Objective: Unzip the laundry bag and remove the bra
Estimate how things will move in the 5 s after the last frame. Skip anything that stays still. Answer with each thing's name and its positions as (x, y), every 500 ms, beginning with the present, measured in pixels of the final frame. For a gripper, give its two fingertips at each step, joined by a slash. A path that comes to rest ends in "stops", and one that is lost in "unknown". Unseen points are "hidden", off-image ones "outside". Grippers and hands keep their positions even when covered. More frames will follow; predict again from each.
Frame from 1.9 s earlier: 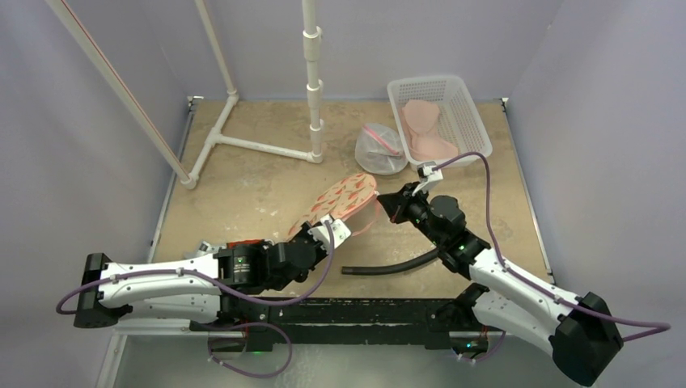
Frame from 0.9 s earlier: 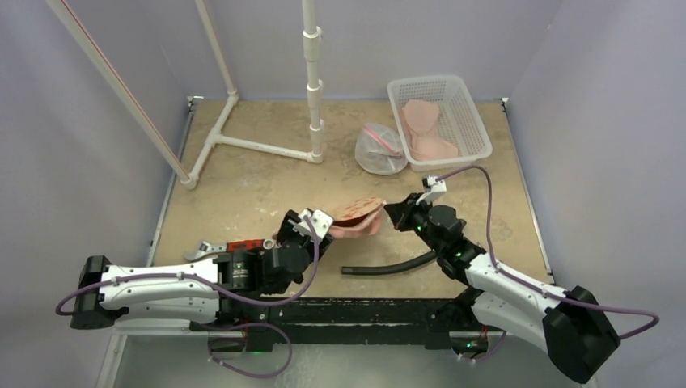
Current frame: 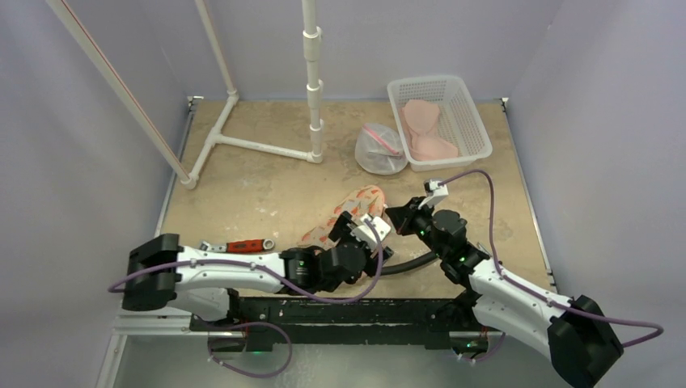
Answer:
pink patterned laundry bag: (343, 230) (342, 235) (343, 237) (328, 239) (320, 244) (316, 246) (312, 248) (318, 255) (319, 264) (318, 257) (317, 248)
robot's left gripper: (356, 223)/(382, 246) (363, 215)/(389, 235) (376, 225)/(379, 228) (361, 234)/(362, 235) (344, 235)/(345, 236) (331, 236)/(332, 237) (334, 246)/(337, 250) (326, 236)/(349, 260) (357, 229)/(384, 254) (356, 234)/(383, 254) (359, 238)/(375, 250)
robot's right gripper: (387, 209)/(387, 209) (385, 210)/(385, 210) (385, 211)/(385, 211) (379, 214)/(379, 214) (374, 213)/(374, 213) (372, 214)/(372, 214) (376, 227)/(376, 227) stops

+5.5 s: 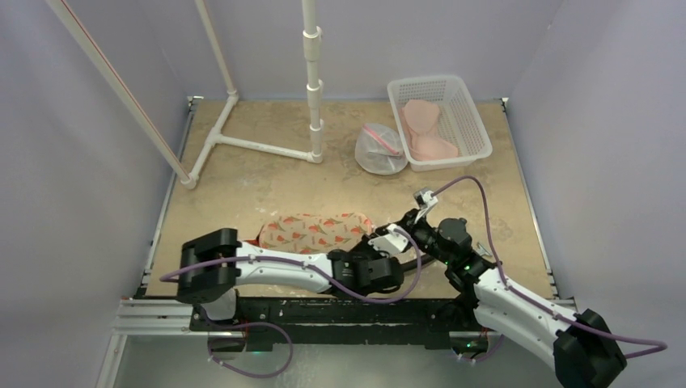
pink patterned laundry bag: (315, 240) (310, 237) (307, 234) (306, 233) (304, 232) (304, 230) (309, 230) (312, 232) (305, 228) (314, 223) (320, 223)
dark red bra: hidden hidden hidden hidden hidden hidden hidden (307, 229) (300, 224) (310, 219) (317, 219)
robot's left gripper: (362, 243)/(363, 244) (346, 250)/(347, 252) (341, 252)/(342, 254) (333, 251)/(334, 253) (329, 247)/(329, 248) (332, 252)/(333, 253) (333, 252)/(334, 254) (344, 255)/(344, 257) (342, 246)/(343, 247) (351, 247)/(352, 248) (348, 225)/(367, 251)
robot's right gripper: (376, 229)/(376, 229) (369, 228)/(369, 228) (363, 222)/(363, 222) (359, 219)/(359, 219) (358, 223)/(358, 223) (355, 224)/(355, 224) (355, 224)/(355, 224) (366, 239)/(378, 229) (375, 237)/(393, 232) (385, 227)/(404, 224) (381, 228)/(402, 220)

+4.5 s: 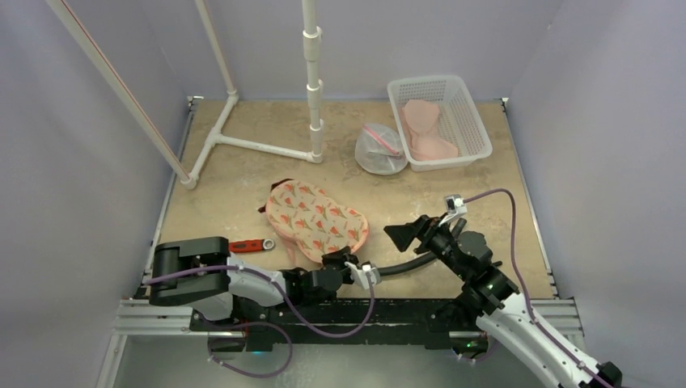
pink patterned laundry bag: (314, 223) (320, 223) (320, 225) (322, 226) (322, 226) (321, 226) (320, 226) (327, 227) (333, 226) stops
dark red bra: (310, 219) (317, 219) (318, 219) stops
robot's left gripper: (351, 246)/(352, 248) (348, 225)/(367, 252) (297, 219)/(330, 225) (251, 231)/(277, 216) (240, 234)/(263, 216) (240, 234)/(262, 217) (233, 227)/(254, 211) (246, 225)/(272, 214) (290, 225)/(322, 219) (291, 216)/(317, 206) (291, 226)/(315, 215)
robot's right gripper: (385, 227)/(404, 224) (381, 228)/(402, 220) (337, 247)/(356, 230) (319, 259)/(333, 241) (319, 260)/(328, 246) (323, 248)/(323, 248) (341, 220)/(341, 220) (374, 221)/(374, 221) (377, 213)/(384, 213) (382, 201)/(393, 202) (388, 196)/(413, 198)

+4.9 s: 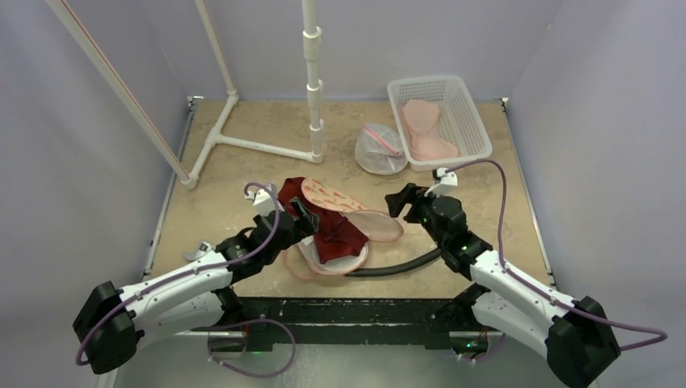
robot's left gripper: (292, 226)/(316, 216) (282, 225)/(307, 214) (289, 227)/(314, 216) (276, 227)/(298, 214) (279, 233)/(301, 220) (301, 222)/(314, 213) (318, 202)/(318, 202) (332, 188)/(332, 187) (332, 185)/(333, 184) (336, 182)/(337, 181) (300, 200)/(315, 193)
robot's right gripper: (387, 195)/(409, 197) (373, 194)/(398, 189) (343, 219)/(364, 209) (334, 236)/(353, 221) (347, 251)/(371, 237) (349, 242)/(372, 232) (344, 241)/(369, 229) (338, 224)/(363, 212) (350, 205)/(358, 202) (349, 210)/(353, 208) (354, 196)/(354, 196)

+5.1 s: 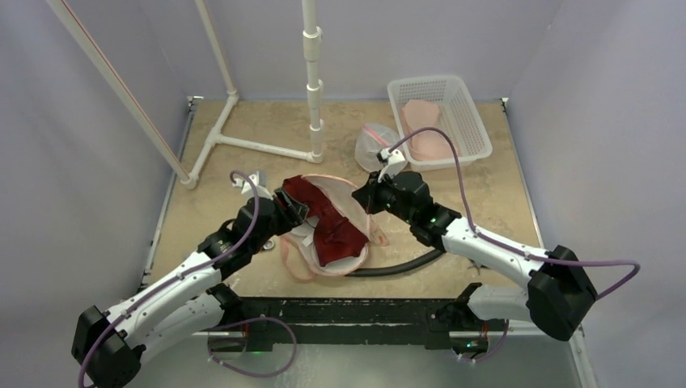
pink patterned laundry bag: (331, 225) (342, 222) (349, 218) stops
robot's left gripper: (292, 213)/(306, 207) (284, 236)/(302, 228) (283, 236)/(301, 229) (297, 220)/(314, 212) (301, 224)/(310, 219) (296, 230)/(300, 228) stops
robot's right gripper: (354, 192)/(354, 192) (375, 201)/(375, 201) (391, 189)/(406, 191) (357, 191)/(374, 187) (336, 206)/(352, 203) (330, 207)/(347, 205) (334, 207)/(350, 204) (336, 206)/(349, 203) (330, 209)/(342, 207) (321, 212)/(332, 210) (320, 211)/(335, 208)

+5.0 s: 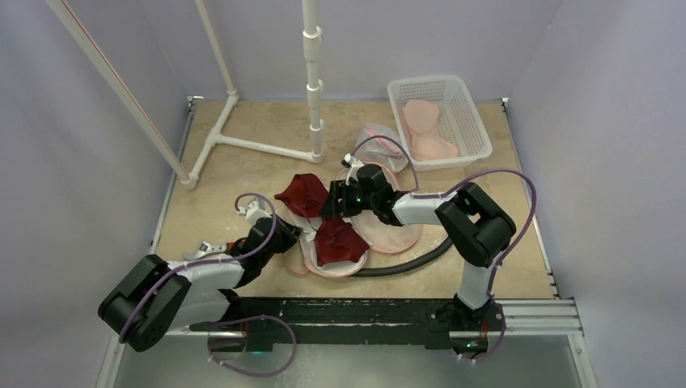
pink patterned laundry bag: (352, 220) (352, 220) (352, 220) (351, 222) (350, 223) (349, 225) (347, 227) (347, 227) (344, 228) (340, 229) (339, 229)
dark red bra: (323, 219) (323, 221) (323, 221) (324, 222) (326, 224) (328, 226) (328, 232) (326, 234) (335, 228) (374, 187) (398, 120)
robot's left gripper: (298, 231)/(300, 229) (297, 232)/(300, 230) (297, 232)/(300, 230) (297, 232)/(300, 230) (297, 233)/(299, 231) (295, 235)/(298, 233) (295, 235)/(297, 234) (295, 235)/(297, 234) (293, 238)/(295, 236) (285, 243)/(294, 237) (284, 242)/(295, 235)
robot's right gripper: (320, 211)/(335, 208) (324, 212)/(340, 209) (325, 214)/(339, 211) (326, 214)/(331, 213) (325, 209)/(326, 209) (325, 210)/(330, 208) (329, 222)/(336, 220) (331, 224)/(332, 223) (333, 213)/(333, 213) (366, 163)/(366, 163) (408, 77)/(408, 77)

